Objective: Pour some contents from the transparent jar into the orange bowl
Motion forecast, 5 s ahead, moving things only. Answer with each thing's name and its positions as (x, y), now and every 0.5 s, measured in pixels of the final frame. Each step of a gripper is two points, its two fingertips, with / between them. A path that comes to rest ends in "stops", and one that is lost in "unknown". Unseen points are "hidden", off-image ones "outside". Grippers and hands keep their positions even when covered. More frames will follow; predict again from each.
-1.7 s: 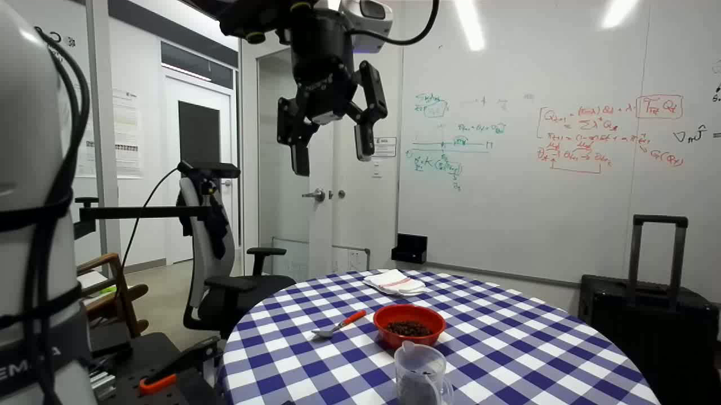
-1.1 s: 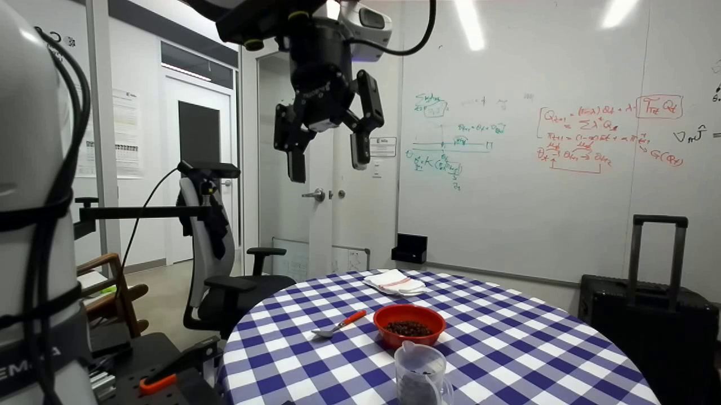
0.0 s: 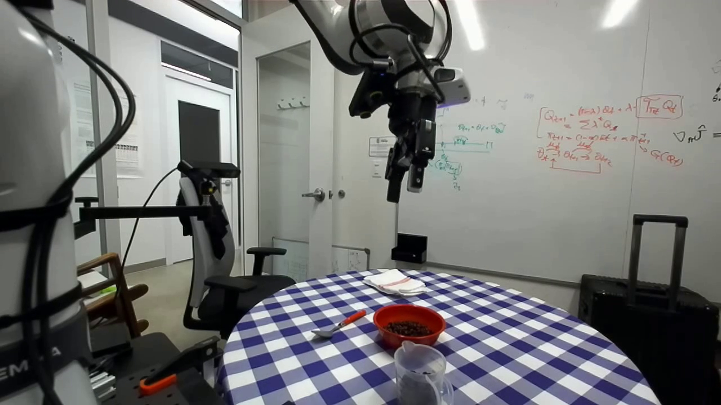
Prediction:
gripper: (416, 194)/(396, 204) (361, 242)/(366, 251) (361, 242)/(366, 251) (372, 241)/(389, 249) (376, 295)/(408, 303) (363, 310)/(404, 325) (377, 322)/(425, 341) (399, 340)/(455, 356) (410, 339)/(464, 346) (414, 345)/(466, 352) (424, 364)/(472, 368)

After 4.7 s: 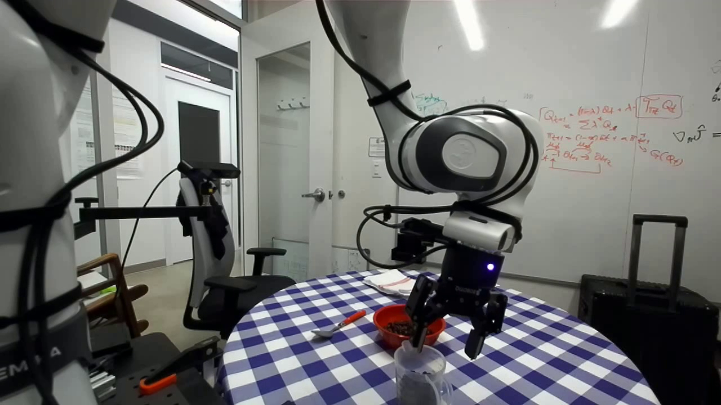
transparent measuring jar with dark contents: (421, 378) (422, 377) (422, 376) (423, 375) (426, 375) (445, 350) (443, 296) (418, 280) (419, 292) (431, 299) (428, 291)
gripper: (418, 351)/(468, 356) (424, 370)/(471, 374) (419, 382)/(459, 387) (431, 387)/(445, 389) (431, 386)/(444, 388) (454, 353)/(467, 357) (455, 283)/(467, 288) (422, 259)/(433, 265) (421, 268)/(433, 273) (434, 276)/(446, 280) (422, 255)/(436, 259)

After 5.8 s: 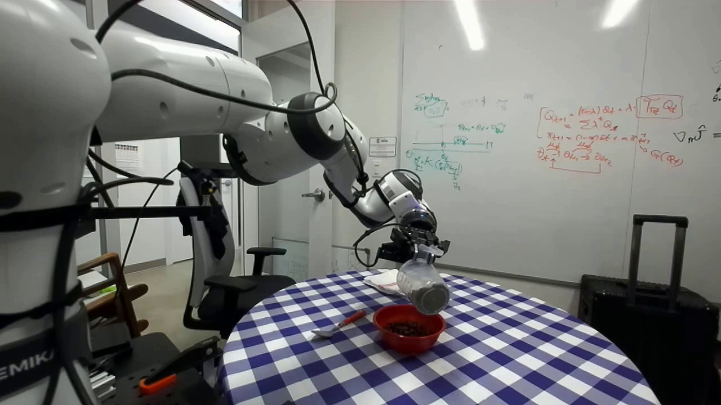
transparent measuring jar with dark contents: (424, 286) (428, 276) (433, 269) (437, 261) (436, 260) (432, 262) (428, 263) (429, 263) (439, 258) (449, 254) (468, 261)
gripper: (418, 255)/(431, 258) (420, 248)/(432, 249) (422, 242)/(434, 242) (424, 233)/(436, 233) (422, 233)/(434, 232) (414, 238)/(426, 237) (412, 237)/(424, 237) (420, 235)/(433, 236) (436, 224)/(449, 226) (447, 207)/(460, 212) (474, 241)/(486, 247)

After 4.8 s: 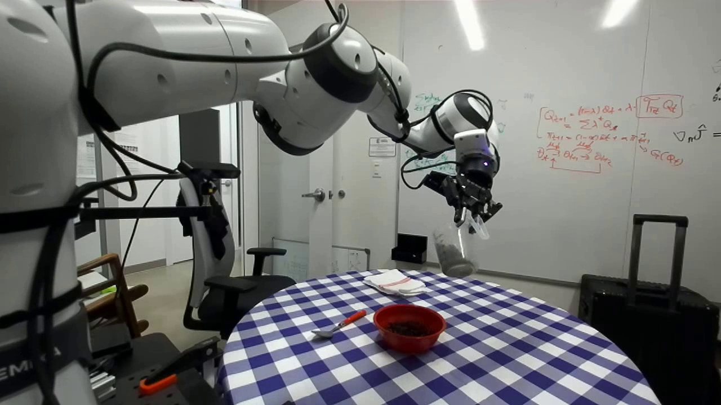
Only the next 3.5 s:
transparent measuring jar with dark contents: (455, 251) (486, 276) (509, 313) (511, 340) (504, 353) stops
gripper: (462, 225)/(474, 231) (493, 262)/(505, 268) (516, 305)/(528, 311) (509, 348)/(523, 355) (477, 343)/(508, 361) (458, 328)/(506, 355) (439, 306)/(489, 327) (401, 248)/(443, 265)

